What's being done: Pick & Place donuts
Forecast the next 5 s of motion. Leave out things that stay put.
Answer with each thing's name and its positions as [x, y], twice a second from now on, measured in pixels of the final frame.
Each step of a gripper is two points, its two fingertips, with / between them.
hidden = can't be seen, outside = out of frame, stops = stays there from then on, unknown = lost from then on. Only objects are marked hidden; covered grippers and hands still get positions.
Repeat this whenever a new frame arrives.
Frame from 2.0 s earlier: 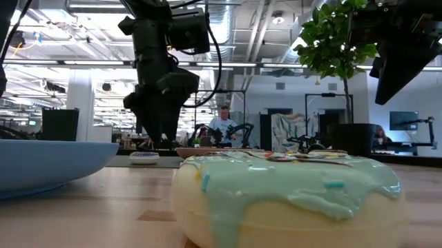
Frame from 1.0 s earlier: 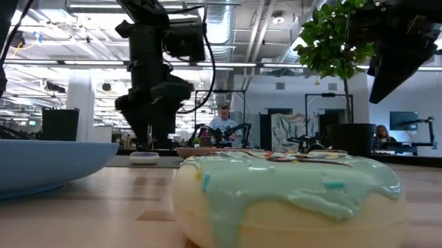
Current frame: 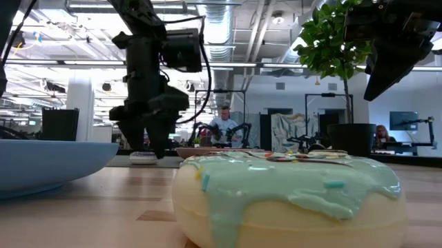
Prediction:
small white donut with purple sprinkles: [144, 158] [144, 158] [144, 158] [144, 158] [144, 149] [179, 129] [196, 139] [197, 143] [197, 144] hidden hidden
robot's left gripper: [140, 158]/[159, 159] [138, 163]/[157, 165] [138, 163]/[157, 165] [139, 163]/[154, 165] [140, 160]/[153, 160] [183, 125]/[195, 123] [197, 146]/[208, 146] [195, 145]/[206, 146] [195, 146]/[206, 146] [193, 143]/[209, 143] [194, 114]/[210, 110]

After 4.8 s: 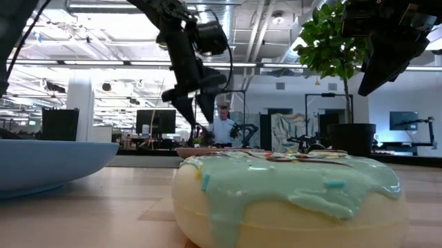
robot's left gripper: [195, 124]/[211, 122] [192, 103]/[209, 95] [158, 96]/[175, 87] [69, 107]/[102, 100] outside/[27, 124] outside/[14, 161] outside/[14, 168] outside/[14, 173] outside/[9, 173] [21, 137]/[54, 137] [180, 96]/[195, 88]
robot's right gripper: [362, 96]/[362, 96] [362, 96]/[362, 96] [362, 96]/[362, 96] [362, 96]/[362, 96] [361, 96]/[361, 96] [361, 96]/[361, 96] [361, 96]/[361, 96] [361, 96]/[361, 96] [361, 96]/[361, 96] [357, 96]/[357, 96] [319, 84]/[319, 84]

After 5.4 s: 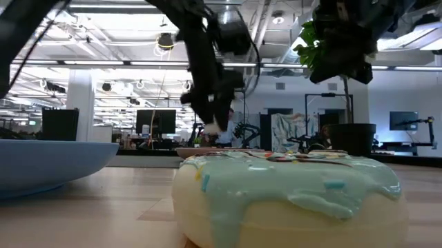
small cream donut: [213, 128] [216, 144] [215, 145] hidden hidden hidden hidden hidden hidden hidden hidden
robot's left gripper: [213, 132]/[224, 132] [215, 145]/[226, 146] [215, 146]/[226, 147] [213, 146]/[226, 147] [201, 95]/[213, 90] [168, 63]/[168, 62] [129, 73]/[129, 73] [112, 39]/[112, 39] [108, 36]/[108, 36] [109, 37]/[109, 37] [110, 38]/[110, 38]
robot's right gripper: [311, 83]/[311, 83] [311, 84]/[311, 84] [311, 85]/[311, 85] [311, 85]/[311, 85] [311, 85]/[311, 85] [306, 83]/[306, 83] [321, 89]/[321, 89] [339, 97]/[339, 97] [341, 104]/[341, 104] [339, 102]/[339, 102] [333, 104]/[333, 104]

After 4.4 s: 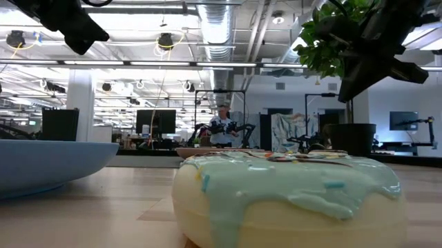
large chocolate-frosted donut: hidden hidden hidden hidden hidden hidden hidden [155, 1] [57, 75] [30, 110] [22, 115]
robot's left gripper: [109, 37]/[109, 37] [110, 38]/[110, 38] [110, 38]/[110, 38] [110, 37]/[110, 37] [111, 36]/[111, 36] [111, 36]/[111, 36] [111, 36]/[111, 36] [104, 25]/[104, 25] [99, 14]/[99, 14] stops
robot's right gripper: [341, 103]/[341, 103] [329, 100]/[329, 100] [325, 115]/[338, 118] [328, 147]/[353, 147] [331, 161]/[348, 160] [332, 152]/[342, 151] [301, 92]/[310, 97] [155, 6]/[166, 20] [68, 92]/[89, 103] [51, 119]/[76, 129] [41, 114]/[65, 124]

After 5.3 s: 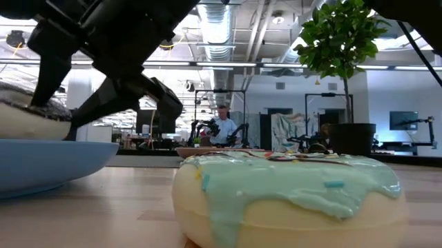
large chocolate-frosted donut: [19, 115] [10, 143] stops
robot's left gripper: [97, 15]/[97, 15] [97, 15]/[97, 15] [92, 13]/[92, 13] [103, 30]/[103, 30] [154, 53]/[154, 53] [198, 52]/[198, 52] [194, 96]/[199, 92] [201, 90]/[216, 78] [215, 65]/[234, 48] [238, 106]/[271, 99] [230, 132]/[265, 132]
robot's right gripper: [35, 116]/[65, 129] [20, 109]/[74, 136] [122, 76]/[155, 90] [270, 81]/[271, 81] [347, 89]/[347, 89] [366, 113]/[366, 113] [365, 121]/[365, 121] [370, 124]/[370, 124] [384, 129]/[384, 129] [386, 130]/[386, 130] [392, 132]/[392, 132]

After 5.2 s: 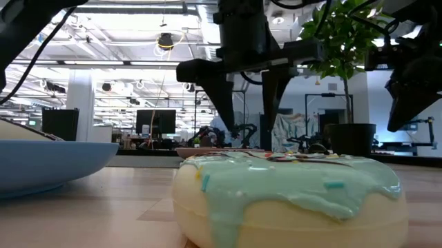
robot's left gripper: [232, 130]/[267, 130] [228, 132]/[266, 132] [229, 134]/[284, 129] [257, 133]/[316, 120] [257, 134]/[317, 119] [198, 133]/[250, 136] [184, 174]/[239, 183] [194, 176]/[244, 181] [200, 176]/[235, 180] [202, 171]/[237, 174] [223, 121]/[244, 121]
robot's right gripper: [392, 132]/[392, 132] [391, 132]/[391, 132] [391, 132]/[391, 132] [390, 131]/[390, 131] [390, 131]/[390, 131] [390, 131]/[390, 131] [391, 131]/[391, 131] [390, 131]/[390, 131] [385, 129]/[385, 129] [385, 129]/[385, 129] [376, 127]/[376, 127]

